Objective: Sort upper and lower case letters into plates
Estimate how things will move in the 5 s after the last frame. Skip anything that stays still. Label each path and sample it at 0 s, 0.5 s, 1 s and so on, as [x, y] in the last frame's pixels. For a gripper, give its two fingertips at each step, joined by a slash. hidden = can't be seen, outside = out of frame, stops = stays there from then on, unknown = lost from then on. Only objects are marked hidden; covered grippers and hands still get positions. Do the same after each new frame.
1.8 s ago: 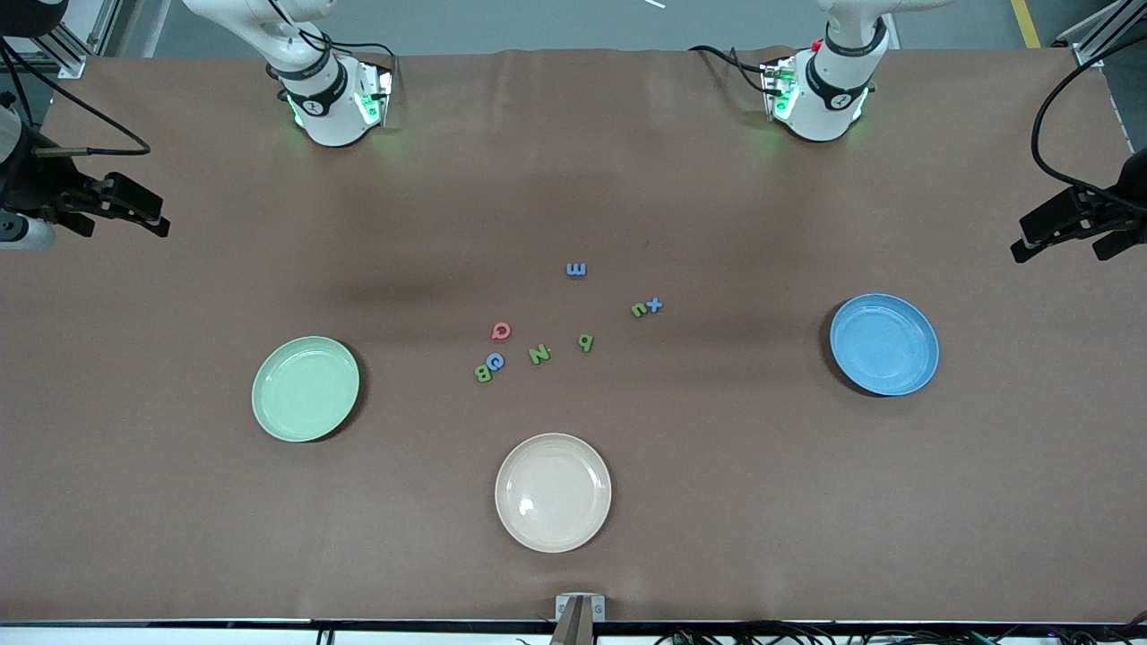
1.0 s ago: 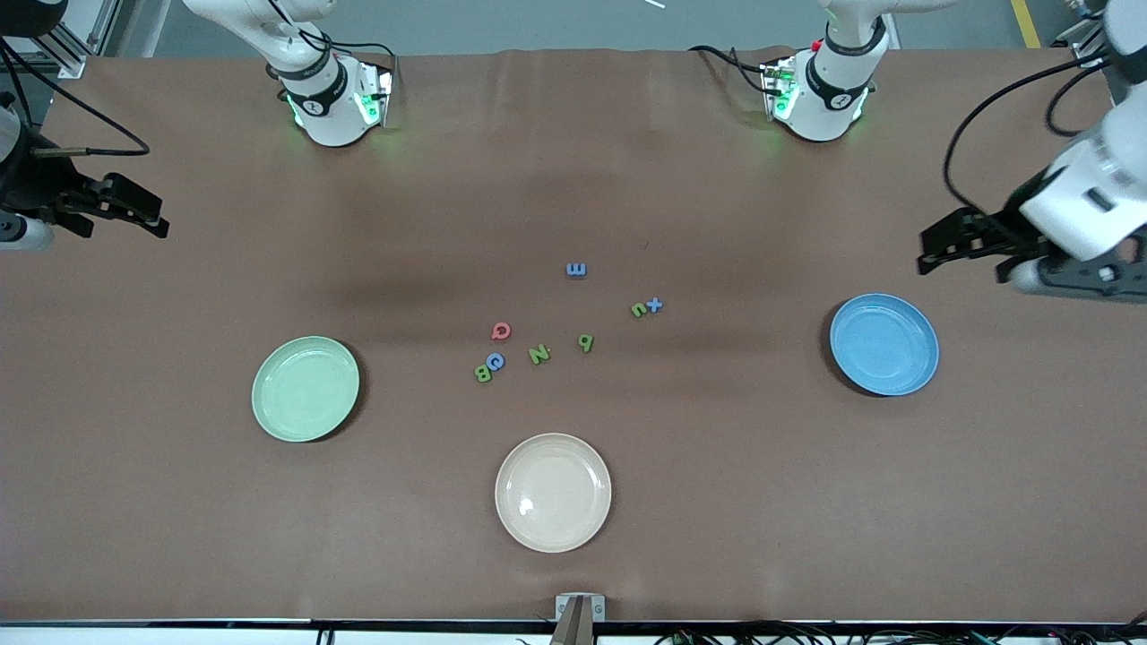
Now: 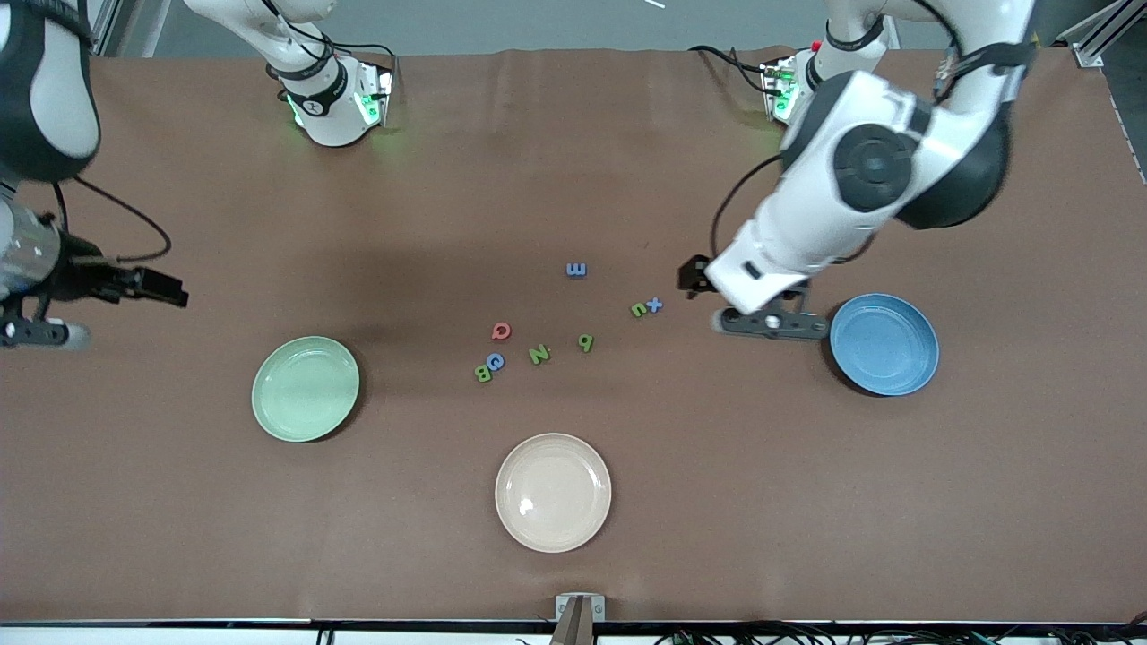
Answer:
robot's left gripper: [689, 294]/[750, 300] [623, 318]/[676, 321] [594, 326]/[642, 328] [575, 317]/[618, 323] [568, 329]/[609, 335] [564, 331]/[603, 338] [565, 333]/[601, 340] [569, 336]/[599, 342] [571, 337]/[592, 342] stops
robot's right gripper: [122, 298]/[184, 301] [171, 341]/[224, 351] [304, 353]/[340, 389] [407, 363]/[432, 404] [453, 361]/[473, 399] [468, 361]/[487, 392] [475, 361]/[490, 386] [478, 368]/[487, 382] [420, 379]/[431, 393] [334, 375]/[347, 385] [311, 360]/[325, 368]

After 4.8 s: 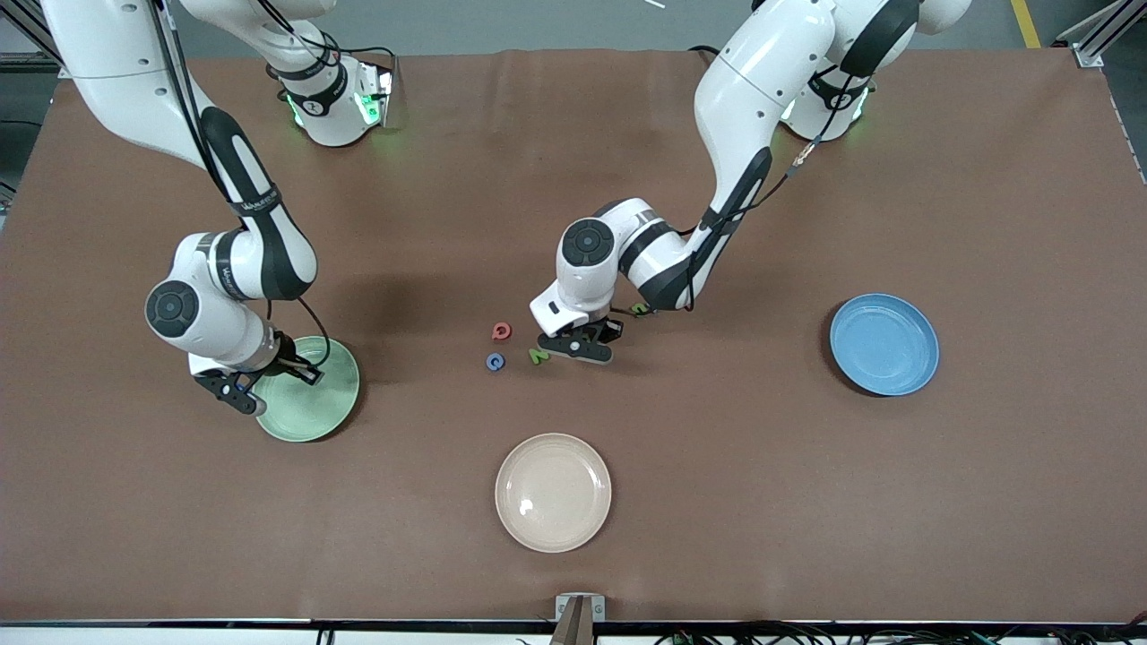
robot's left gripper: [575, 340]/[588, 342] [582, 346]/[596, 348] [679, 346]/[694, 350] [746, 311]/[762, 314] [809, 305]/[824, 308] [836, 319]/[851, 323] [849, 329]/[863, 334] [852, 332]/[865, 337] [849, 331]/[862, 336] [855, 331]/[889, 342] [820, 317]/[873, 325]
robot's right gripper: [304, 367]/[318, 376] [318, 359]/[332, 367] [306, 357]/[338, 374] [357, 353]/[394, 379] [456, 348]/[486, 379] [471, 352]/[497, 382] [481, 352]/[500, 375] [489, 351]/[504, 368] [471, 358]/[482, 370] [355, 371]/[369, 381] [275, 382]/[290, 389]

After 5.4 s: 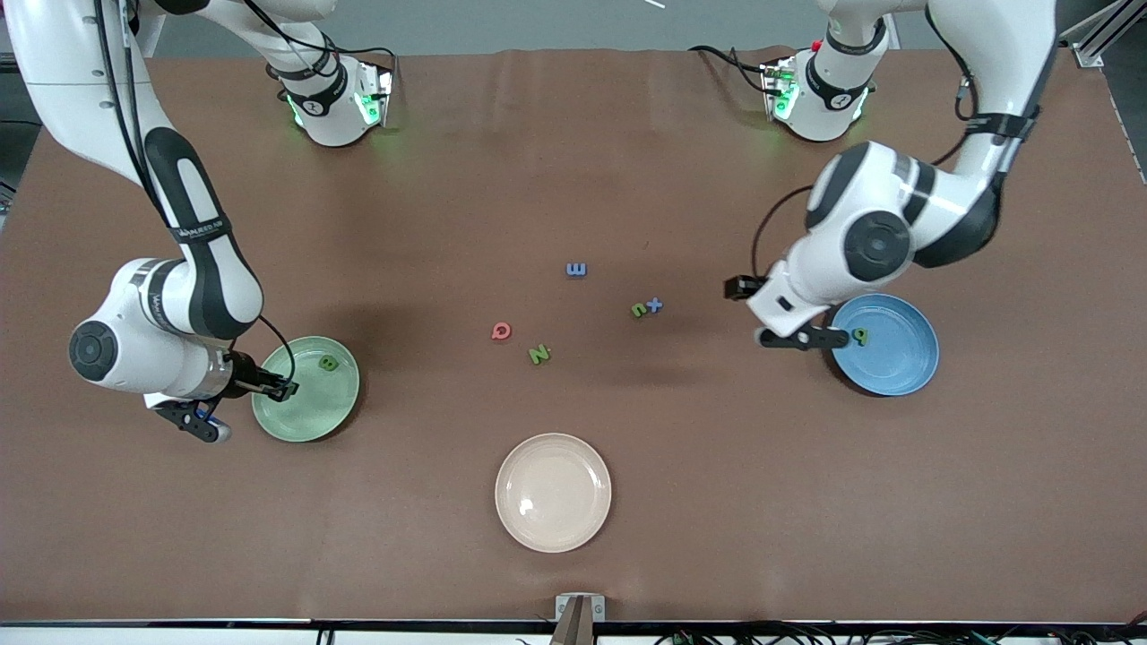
red letter Q: [500, 330] [500, 330] [500, 330] [500, 330] [500, 330] [500, 330] [500, 330] [500, 330] [500, 330] [492, 338] [483, 348]
robot's left gripper: [732, 295]/[785, 295] [616, 259]/[666, 255] [583, 251]/[630, 247] [563, 263]/[607, 257] [558, 268]/[599, 263] [557, 267]/[596, 263] [556, 272]/[593, 268] [557, 272]/[592, 268] [561, 272]/[587, 269] stops
robot's right gripper: [280, 380]/[294, 387] [284, 379]/[297, 385] [287, 374]/[300, 380] [281, 369]/[306, 380] [308, 363]/[346, 386] [396, 341]/[432, 368] [447, 317]/[481, 345] [467, 312]/[498, 341] [489, 310]/[517, 337] [502, 321]/[513, 332] [489, 336]/[490, 336]

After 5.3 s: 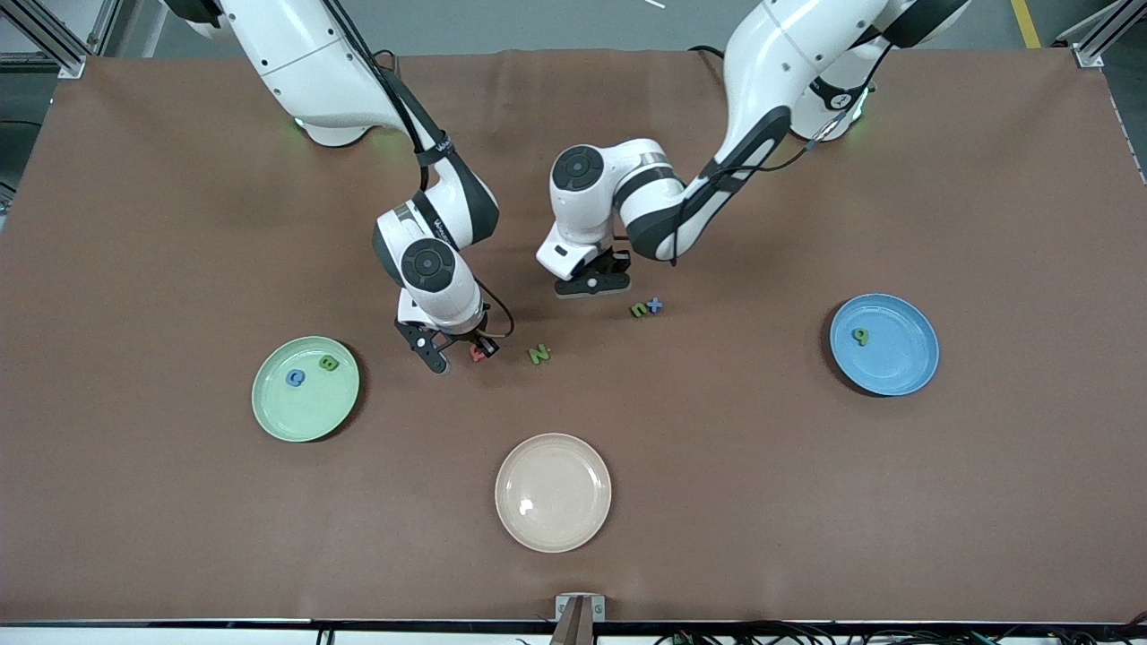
red letter Q: [479, 353] hidden hidden hidden hidden hidden hidden hidden hidden hidden [337, 389]
robot's left gripper: [583, 286]/[603, 284] [667, 289]/[689, 290] [778, 301]/[799, 305] [847, 313]/[868, 320] [886, 324]/[907, 332] [874, 334]/[894, 342] [870, 335]/[889, 343] [866, 334]/[898, 346] [847, 329]/[895, 345] [775, 311]/[830, 316] [680, 276]/[734, 284]
robot's right gripper: [479, 339]/[480, 340] [467, 336]/[486, 355] [461, 334]/[489, 361] [469, 343]/[485, 358] [450, 349]/[462, 361] [338, 381]/[353, 391] [321, 392]/[336, 400] [327, 388]/[342, 396] [318, 385]/[343, 399] [321, 372]/[363, 397] [449, 350]/[487, 378]

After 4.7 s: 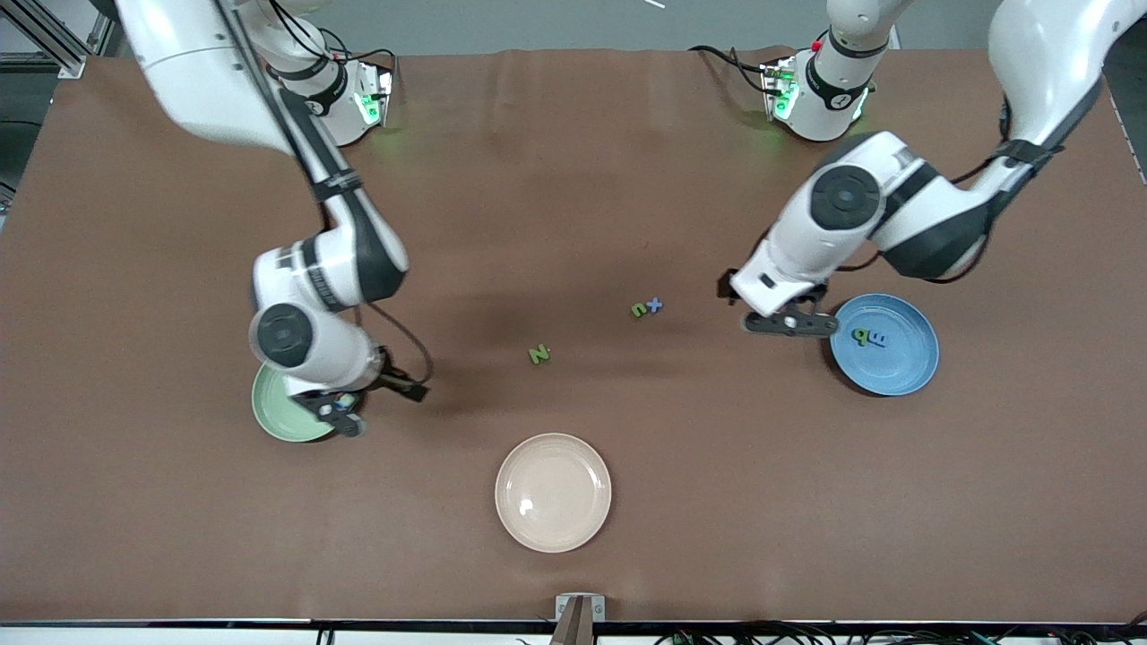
robot's left gripper: [734, 301]/[788, 304] [651, 260]/[702, 272] [613, 240]/[653, 268] [622, 247]/[653, 278] [638, 257]/[667, 288] [643, 273]/[671, 303] [638, 276]/[665, 306] [642, 284]/[668, 314] [639, 287]/[663, 314] [642, 297]/[657, 314] [645, 302]/[656, 313]
robot's right gripper: [374, 364]/[415, 389] [474, 341]/[507, 373] [515, 332]/[540, 366] [524, 333]/[544, 362] [529, 346]/[538, 359] [440, 373]/[452, 386] [331, 386]/[346, 396] [281, 402]/[296, 411] [296, 403]/[310, 411] stops

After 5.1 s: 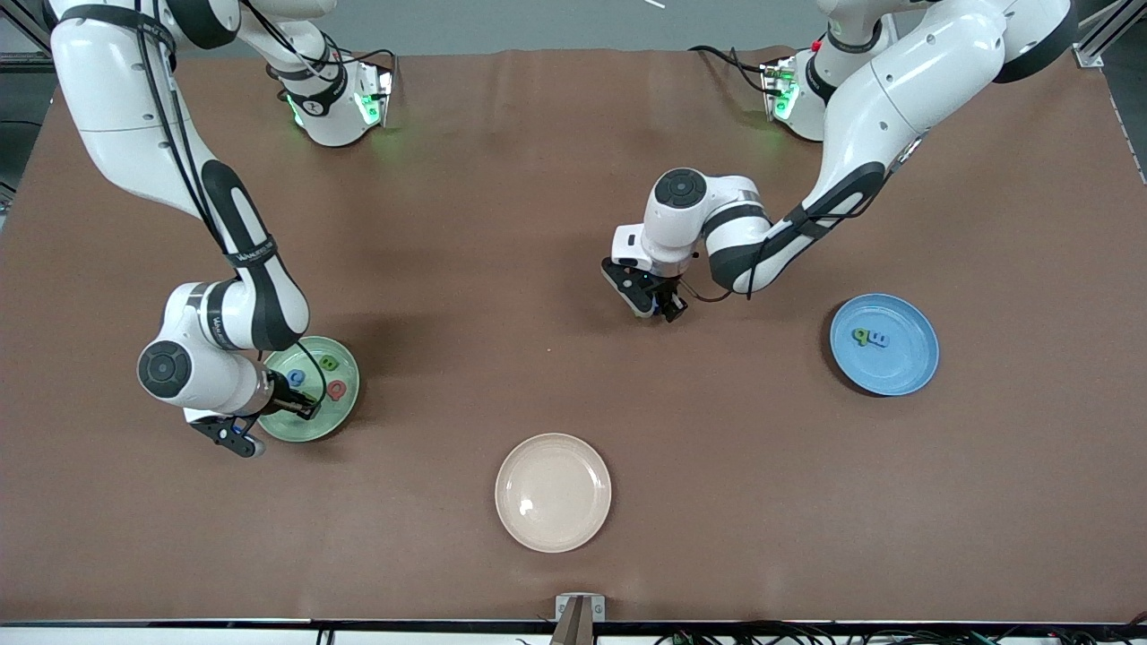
blue letter x: [654, 305] hidden hidden hidden hidden hidden hidden hidden hidden [896, 353] [896, 353]
robot's left gripper: [645, 302]/[656, 313] [659, 311]/[670, 323] [737, 321]/[749, 333] [834, 335]/[845, 349] [889, 333]/[900, 348] [900, 333]/[911, 347] [896, 340]/[907, 355] [893, 345]/[905, 361] [886, 339]/[910, 370] [850, 312]/[887, 352] [727, 290]/[780, 309]
robot's right gripper: [295, 396]/[313, 406] [268, 394]/[311, 410] [207, 363]/[258, 368] [122, 323]/[183, 326] [104, 324]/[167, 328] [115, 314]/[179, 315] [114, 291]/[180, 291] [118, 267]/[185, 265] [99, 245]/[168, 244] [79, 225]/[149, 225] [84, 224]/[153, 223]

